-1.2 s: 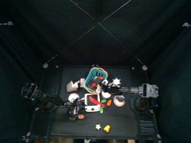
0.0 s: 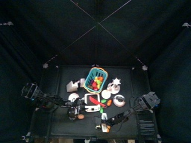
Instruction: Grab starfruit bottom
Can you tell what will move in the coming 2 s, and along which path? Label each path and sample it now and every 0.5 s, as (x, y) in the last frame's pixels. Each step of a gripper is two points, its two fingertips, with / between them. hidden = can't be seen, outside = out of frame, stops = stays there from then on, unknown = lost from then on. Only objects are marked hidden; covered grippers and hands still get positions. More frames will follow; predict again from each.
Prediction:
robot's right gripper: (97, 127)/(97, 120) (97, 131)/(97, 124) (98, 131)/(97, 123) (98, 130)/(97, 124) (97, 127)/(97, 121)

